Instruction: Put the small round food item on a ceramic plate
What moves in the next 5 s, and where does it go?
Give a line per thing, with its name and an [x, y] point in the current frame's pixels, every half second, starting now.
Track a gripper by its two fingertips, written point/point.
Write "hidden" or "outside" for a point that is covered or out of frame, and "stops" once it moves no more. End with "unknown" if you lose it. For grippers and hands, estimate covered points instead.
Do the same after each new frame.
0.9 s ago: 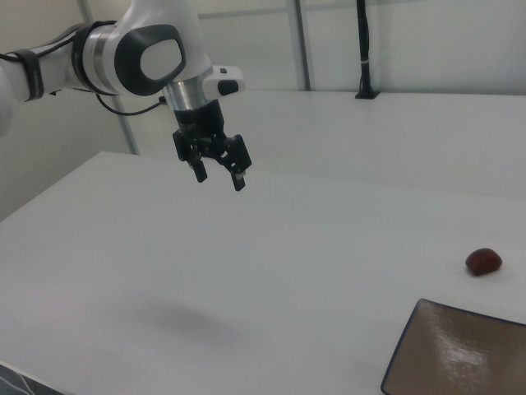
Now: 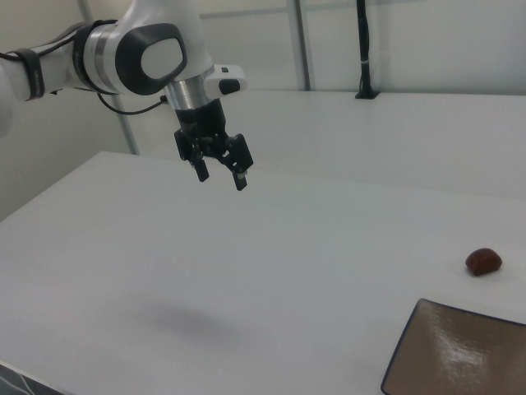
small reddish-brown food item: [483, 262] [483, 262] [483, 262] [483, 262] [483, 262] [483, 262] [483, 262] [484, 255] [484, 248] [484, 241] [478, 277]
gripper: [243, 188]/[209, 180] [293, 176]/[262, 164] [371, 191]/[342, 173] [436, 219]/[406, 198] [469, 234]/[439, 211] [494, 263]/[463, 238] [496, 284]/[467, 259] [489, 273]/[481, 267] [490, 259]/[485, 256] [487, 249]/[480, 246] [480, 266]/[471, 262]

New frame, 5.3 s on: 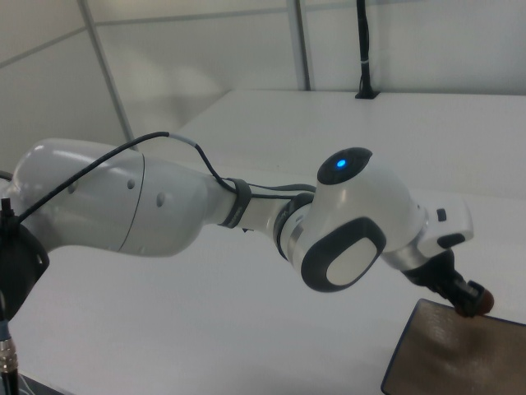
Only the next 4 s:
small reddish-brown food item: [474, 303] [467, 328] [460, 354] [457, 364] stops
gripper: [476, 310]/[466, 305] [471, 343]/[457, 336] [480, 357]/[437, 332] [467, 338]/[421, 315] [379, 284]/[333, 264] [288, 216]/[250, 201] [229, 191]/[196, 181] [209, 180]/[176, 174] [214, 185]/[181, 179]

